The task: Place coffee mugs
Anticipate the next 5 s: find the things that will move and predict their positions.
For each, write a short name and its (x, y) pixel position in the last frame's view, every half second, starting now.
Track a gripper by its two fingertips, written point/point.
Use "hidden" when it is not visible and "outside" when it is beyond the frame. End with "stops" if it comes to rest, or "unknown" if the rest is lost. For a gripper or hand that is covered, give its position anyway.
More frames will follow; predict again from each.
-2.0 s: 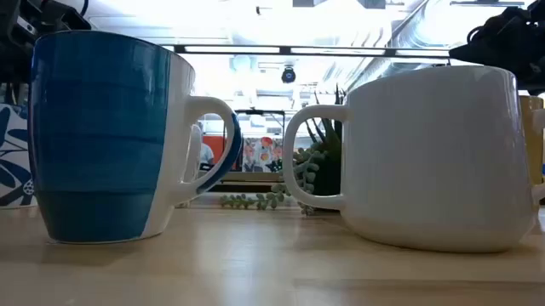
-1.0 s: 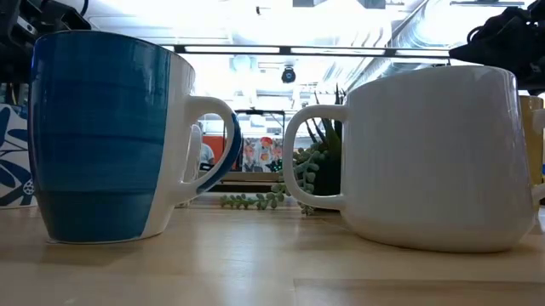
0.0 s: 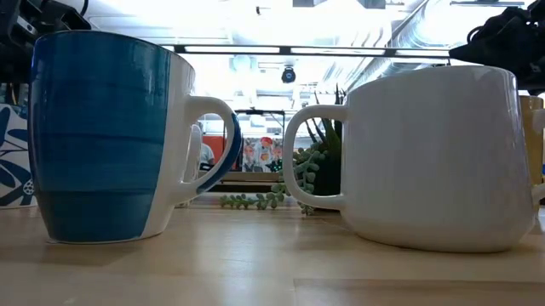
robot's left gripper: (137, 59)/(124, 44) (139, 55)/(126, 36) (142, 42)/(132, 21) (145, 47)/(137, 27) (144, 66)/(138, 48) (141, 14)/outside outside outside (75, 29)/(65, 12) (27, 72)/(20, 59) (28, 95)/(19, 87)
robot's right gripper: (447, 59)/(429, 82) (447, 59)/(429, 81) (446, 58)/(428, 81) (444, 61)/(427, 83) (439, 63)/(424, 85) (432, 49)/(419, 72) (432, 45)/(419, 70) (434, 43)/(421, 69) (445, 33)/(428, 62) (449, 32)/(430, 61) (449, 32)/(430, 61)

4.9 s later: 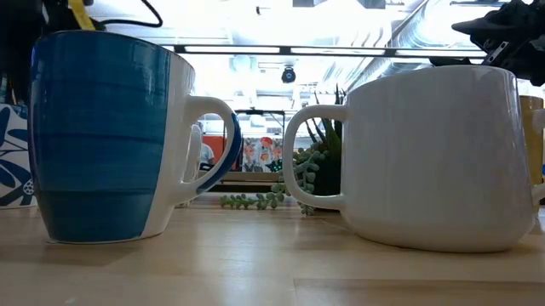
white mug with blue floral pattern: (30, 156) (30, 156) (30, 156) (30, 156) (29, 156) (27, 156) (29, 126) (40, 55) (161, 38) (210, 90) (226, 126)
robot's left gripper: (29, 94)/(21, 85) (41, 105)/(31, 102) (45, 113)/(29, 110) (56, 118)/(38, 117) (58, 124)/(40, 125) (49, 125)/(47, 125) (55, 112)/(55, 112) (54, 50)/(53, 50) (174, 20)/(174, 20) (206, 75)/(206, 75) (206, 108)/(206, 108)

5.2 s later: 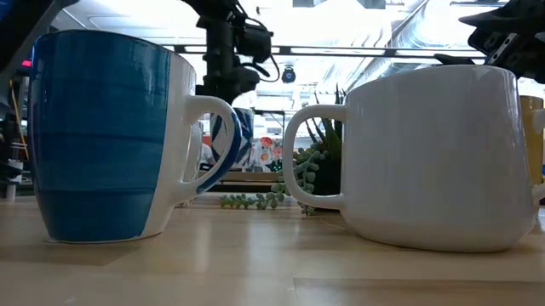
robot's left gripper: (219, 118)/(219, 118) (226, 122)/(230, 121) (224, 120)/(233, 116) (229, 67)/(235, 60) outside outside (25, 61)/outside (40, 66)/(8, 36) (51, 80)/(24, 54) (61, 74)/(37, 48) (61, 75)/(38, 48)
robot's right gripper: (455, 24)/(435, 57) (457, 23)/(436, 56) (462, 24)/(439, 57) (462, 26)/(439, 58) (461, 23)/(438, 55) (460, 30)/(439, 62) (440, 9)/(424, 41) (427, 12)/(421, 39) (423, 57)/(437, 65) (435, 103)/(454, 106) (426, 155)/(446, 160)

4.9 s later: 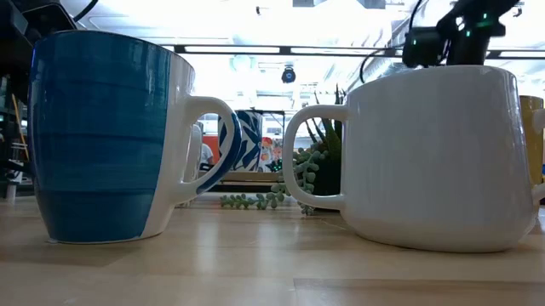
sage green mug: hidden hidden hidden hidden (372, 55) (325, 54) (302, 83) (296, 113) (292, 133) (293, 140) (291, 145)
robot's right gripper: (431, 147)/(452, 151) (415, 176)/(435, 180) (421, 182)/(428, 183) (427, 129)/(427, 129) (371, 62)/(371, 62) (328, 58)/(328, 58) (309, 98)/(309, 98) (304, 121)/(304, 121) (301, 143)/(301, 143) (302, 147)/(302, 147) (300, 151)/(300, 151)

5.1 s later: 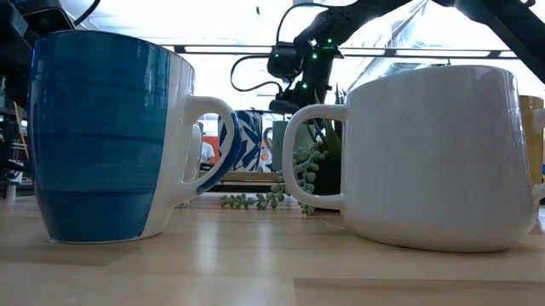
white mug with blue floral pattern: (240, 141) (240, 141) (240, 141) (240, 141) (240, 141) (240, 141) (240, 141) (239, 141) (231, 142) (225, 142) (219, 143)
robot's right gripper: (300, 152)/(300, 152) (297, 154)/(299, 154) (292, 152)/(301, 153) (284, 106)/(293, 108) (265, 93)/(273, 97) (263, 112)/(268, 115) (259, 111)/(264, 113) (257, 124)/(261, 126) (248, 135)/(253, 137) (240, 131)/(245, 133) (236, 129)/(241, 131)

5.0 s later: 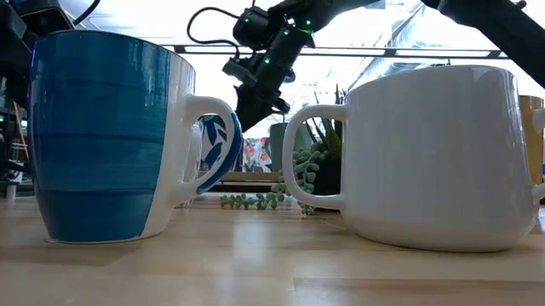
white mug with blue floral pattern: (219, 143) (217, 143) (215, 144) (209, 144) (208, 144) (203, 144) (198, 144) (195, 144) (192, 144) (188, 144) (184, 144)
robot's right gripper: (235, 128)/(240, 131) (230, 125)/(235, 128) (229, 135)/(234, 137) (224, 131)/(229, 133) (233, 136)/(238, 137) (229, 132)/(232, 133) (221, 127)/(223, 127) (217, 130)/(218, 131) (210, 134)/(212, 135) (206, 133)/(208, 133) (203, 140)/(205, 141)

